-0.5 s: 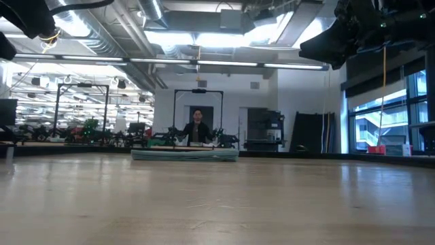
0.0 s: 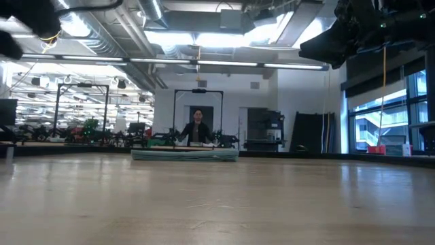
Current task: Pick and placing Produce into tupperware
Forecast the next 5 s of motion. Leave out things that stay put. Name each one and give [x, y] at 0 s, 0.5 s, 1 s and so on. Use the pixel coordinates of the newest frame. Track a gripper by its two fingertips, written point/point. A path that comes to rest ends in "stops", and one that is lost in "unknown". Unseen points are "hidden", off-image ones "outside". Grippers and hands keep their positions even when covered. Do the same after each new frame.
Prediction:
robot's left gripper: outside outside outside [122, 32]/[124, 24] [118, 63]/[120, 55] [121, 74]/[124, 66] stops
robot's right gripper: [301, 49]/[299, 55] [299, 24]/[297, 32] [297, 31]/[298, 36] [297, 42]/[299, 48] [318, 48]/[318, 55] [326, 43]/[325, 50] [334, 39]/[332, 47] [332, 63]/[331, 70] [332, 78]/[330, 83] stops

